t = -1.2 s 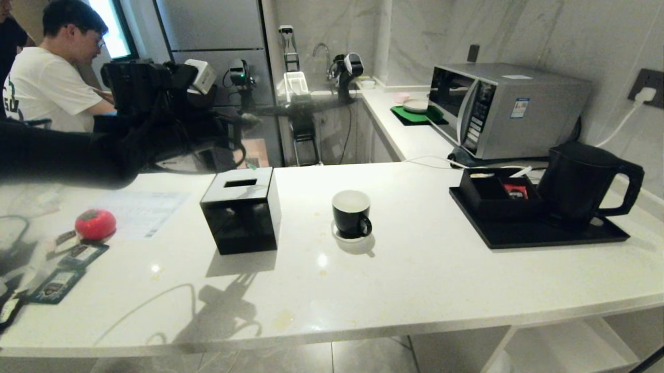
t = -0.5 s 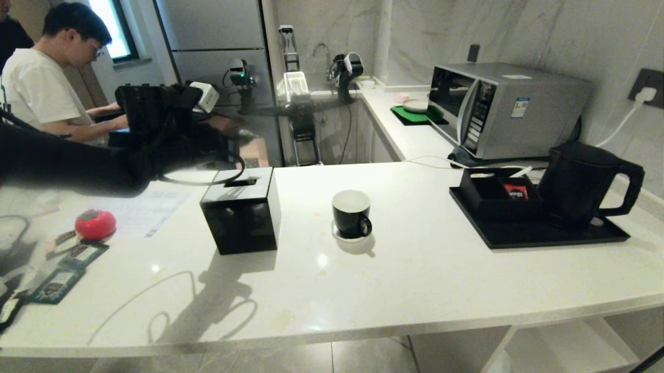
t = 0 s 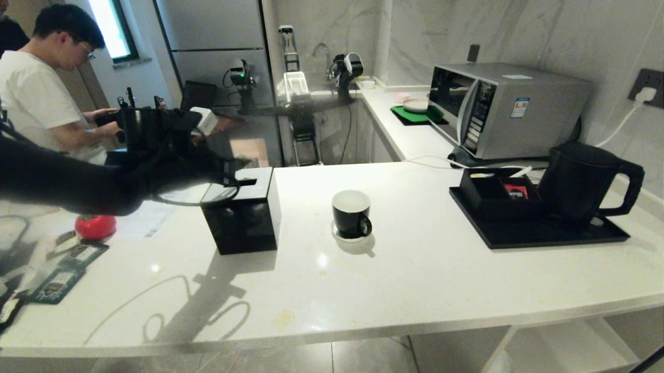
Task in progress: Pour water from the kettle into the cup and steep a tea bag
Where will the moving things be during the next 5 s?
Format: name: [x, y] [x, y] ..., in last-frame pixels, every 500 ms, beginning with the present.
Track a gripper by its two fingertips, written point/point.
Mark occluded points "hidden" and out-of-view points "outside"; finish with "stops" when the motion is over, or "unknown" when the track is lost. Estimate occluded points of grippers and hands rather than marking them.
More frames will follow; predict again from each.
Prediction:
robot's left gripper: [239, 163]/[240, 163] [238, 179]/[239, 180] [234, 183]/[237, 183] [222, 179]/[247, 183] [214, 155]/[248, 161] [209, 135]/[247, 140] [200, 126]/[242, 132] [171, 130]/[218, 136] [140, 146]/[152, 147] [105, 208]/[107, 208] [93, 325]/[95, 325]

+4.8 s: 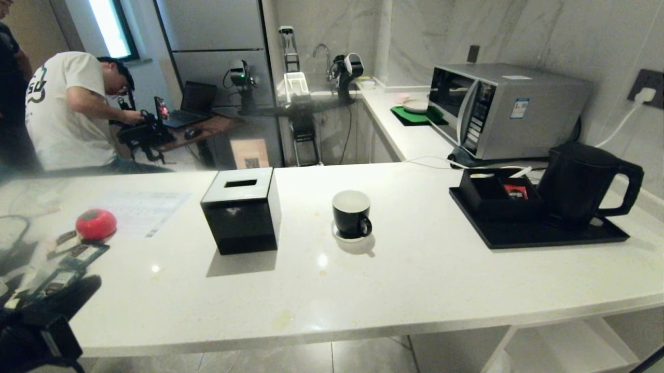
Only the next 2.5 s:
robot's left gripper: [99, 281]/[101, 281] [73, 355]/[75, 355] outside outside stops

